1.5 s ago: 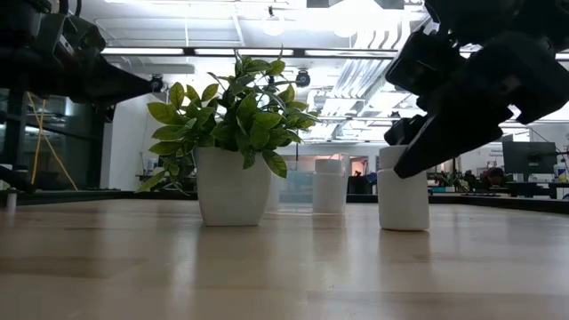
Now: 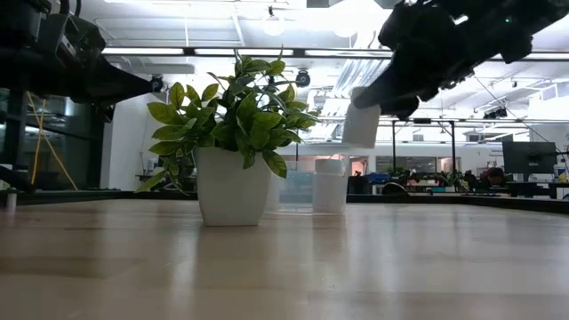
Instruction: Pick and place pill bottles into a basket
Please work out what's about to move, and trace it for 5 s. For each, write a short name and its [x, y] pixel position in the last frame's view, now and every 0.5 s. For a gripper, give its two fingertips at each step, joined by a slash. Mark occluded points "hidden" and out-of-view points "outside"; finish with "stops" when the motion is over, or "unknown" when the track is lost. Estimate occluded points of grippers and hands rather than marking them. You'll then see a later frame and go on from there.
white pill bottle: [362, 118] [346, 104] [329, 89] [304, 90] [302, 98] [301, 113] [299, 130] [298, 149] [298, 169] [298, 178] [297, 182]
robot's right gripper: [354, 103]/[351, 113] [333, 77]/[331, 88] [320, 71]/[321, 79] [296, 67]/[297, 76] [294, 85]/[294, 93] [294, 94]/[296, 103] [285, 120]/[288, 127] [288, 138]/[291, 143] [283, 149]/[286, 154] [283, 161]/[287, 166] [282, 160]/[287, 167]

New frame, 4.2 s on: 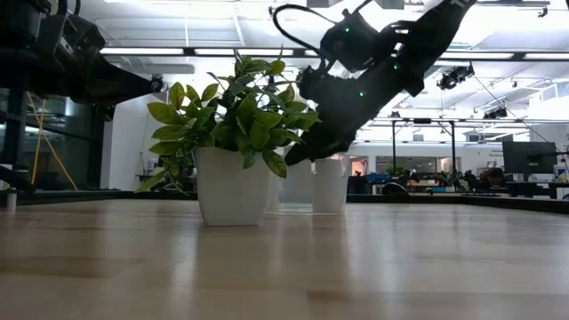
robot's right gripper: [285, 159]/[288, 163] [283, 161]/[286, 166] [282, 160]/[287, 167] [282, 122]/[288, 132] [296, 73]/[298, 89] [352, 54]/[341, 74] [417, 43]/[392, 74] [502, 29]/[459, 77] outside/[554, 91] outside outside

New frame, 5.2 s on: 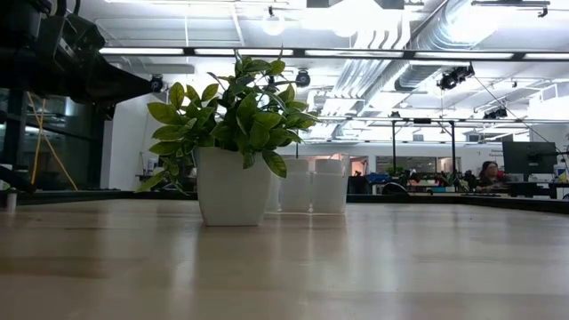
white pill bottle: hidden hidden hidden hidden hidden hidden hidden hidden hidden [482, 155] [395, 102]
robot's right gripper: outside outside outside outside outside outside outside outside outside [498, 140]/[485, 146] [406, 89]/[401, 97]

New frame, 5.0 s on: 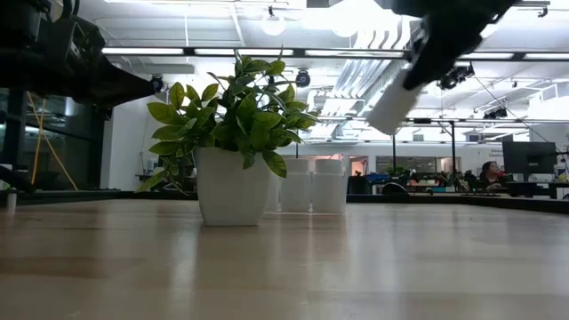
white pill bottle: [395, 102] [350, 88] [322, 64] [314, 38] [317, 24] [320, 10] [302, 13] [285, 15] [267, 36] [262, 73] [273, 99]
robot's right gripper: [406, 89]/[401, 97] [355, 77]/[354, 87] [325, 58]/[328, 67] [316, 24]/[321, 35] outside/[327, 5] [321, 1]/[326, 13] outside [283, 4]/[289, 14] [269, 26]/[275, 36] [262, 62]/[269, 72] [273, 83]/[280, 92]

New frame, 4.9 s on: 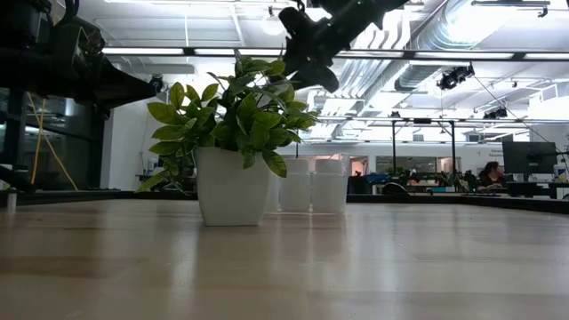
white pill bottle: [270, 97] [283, 106] [296, 116] [308, 123] [318, 127] [322, 141] [302, 148] [279, 133] hidden hidden [285, 144]
robot's left gripper: [155, 94]/[154, 90] [155, 94]/[154, 90] [155, 94]/[154, 90] [155, 94]/[154, 90] [155, 94]/[154, 90] [155, 94]/[154, 90] [155, 94]/[154, 90] [155, 94]/[154, 90] [155, 96]/[154, 92] [156, 108]/[155, 104] [156, 108]/[155, 104]
robot's right gripper: [271, 80]/[278, 89] [284, 92]/[291, 101] [295, 101]/[302, 109] [305, 107]/[312, 115] [318, 114]/[324, 121] [321, 131]/[327, 136] [306, 144]/[314, 149] [255, 107]/[263, 115] [229, 67]/[237, 75] [250, 117]/[256, 124] [274, 139]/[280, 143]

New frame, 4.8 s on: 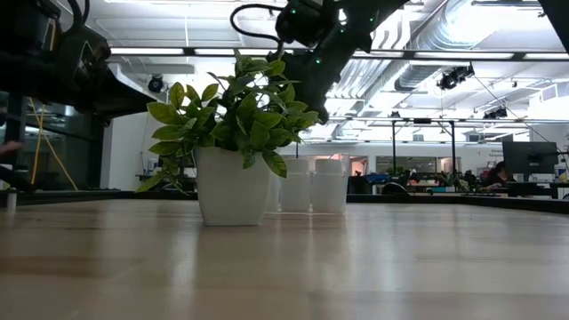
white pill bottle: [281, 139] [291, 151] [300, 164] [315, 171] [320, 174] [324, 176] [324, 180] [313, 184] stops
robot's right gripper: [268, 135]/[274, 139] [290, 148]/[295, 152] [301, 153]/[305, 157] [313, 158]/[317, 161] [328, 163]/[330, 164] [328, 162]/[330, 164] [327, 162]/[331, 165] [313, 159]/[319, 161] [284, 115]/[288, 121] [242, 7]/[243, 10] [315, 4]/[315, 4]

